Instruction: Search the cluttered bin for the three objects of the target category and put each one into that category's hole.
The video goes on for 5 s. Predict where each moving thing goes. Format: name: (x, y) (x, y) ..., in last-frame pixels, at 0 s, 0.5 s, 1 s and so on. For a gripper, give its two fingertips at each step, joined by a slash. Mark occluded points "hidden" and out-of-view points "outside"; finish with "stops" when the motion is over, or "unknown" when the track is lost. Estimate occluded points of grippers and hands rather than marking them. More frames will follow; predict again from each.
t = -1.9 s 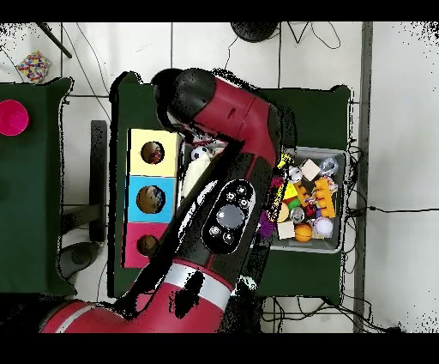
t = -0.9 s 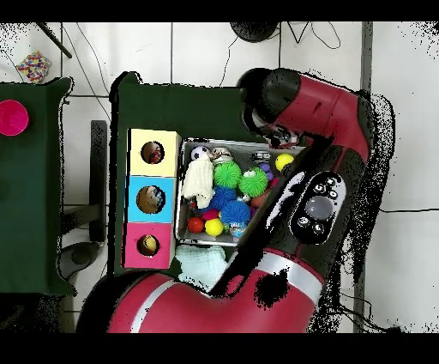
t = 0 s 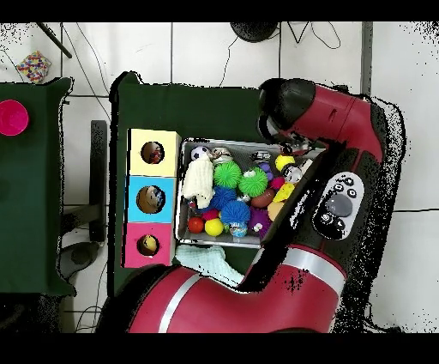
gripper: (295, 138)/(299, 152) (306, 142)/(312, 155) (313, 133)/(320, 146) (304, 136)/(310, 149) (300, 147)/(306, 159) (313, 153)/(322, 164) (315, 155)/(324, 166) (313, 162)/(322, 172) (307, 179)/(316, 189) stops

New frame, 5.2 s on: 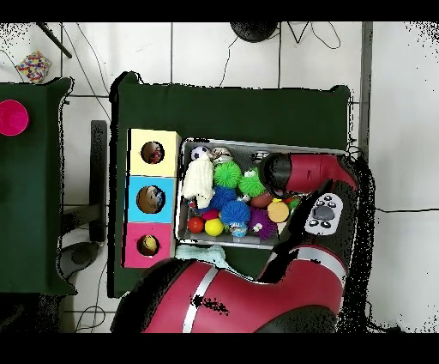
gripper: (306, 182)/(315, 191) (308, 182)/(316, 191) (309, 181)/(317, 190) (312, 188)/(312, 188) (310, 190)/(310, 190) (310, 188)/(310, 188) (318, 185)/(318, 185) (326, 182)/(326, 182) (329, 183)/(329, 183) (332, 192)/(332, 192) (329, 198)/(329, 198)

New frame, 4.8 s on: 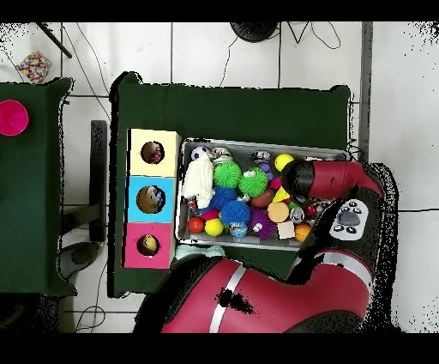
gripper: (332, 194)/(332, 194) (325, 200)/(325, 200) (325, 194)/(325, 194) (320, 189)/(323, 193) (314, 187)/(322, 196) (314, 186)/(322, 195) (316, 186)/(323, 194) (322, 191)/(322, 191) (320, 190)/(320, 190) (322, 185)/(322, 185) (311, 157)/(311, 157)

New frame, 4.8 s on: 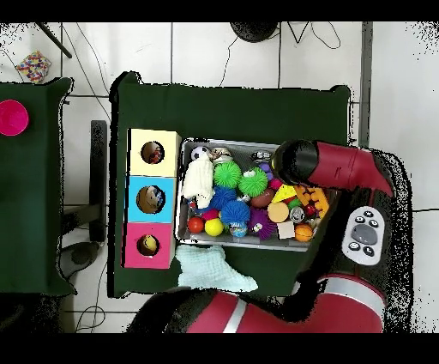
gripper: (318, 169)/(318, 169) (297, 149)/(297, 149) (259, 151)/(259, 151) (212, 144)/(212, 144) (175, 137)/(175, 137) (159, 149)/(159, 149) (162, 157)/(162, 157) (164, 151)/(164, 151) (155, 144)/(155, 144) (151, 150)/(151, 150) (162, 169)/(162, 169)

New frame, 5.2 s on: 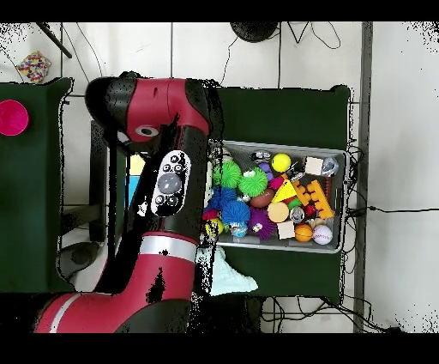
gripper: (171, 168)/(171, 168) (182, 150)/(182, 150) (181, 144)/(181, 144) (182, 149)/(182, 149) (179, 147)/(179, 147) (173, 138)/(173, 138) (174, 143)/(174, 143) (169, 147)/(169, 147) (161, 153)/(161, 153) (154, 151)/(154, 151) (150, 149)/(150, 149)

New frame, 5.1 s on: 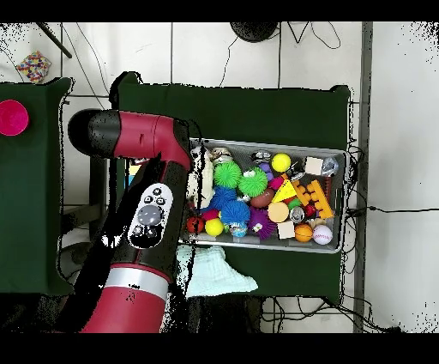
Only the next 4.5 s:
gripper: (150, 149)/(150, 149) (151, 150)/(151, 150) (155, 150)/(155, 150) (156, 150)/(156, 150) (156, 151)/(156, 151) (157, 151)/(158, 154) (157, 151)/(158, 154) (156, 152)/(158, 157) (154, 151)/(157, 158) (152, 149)/(155, 159)

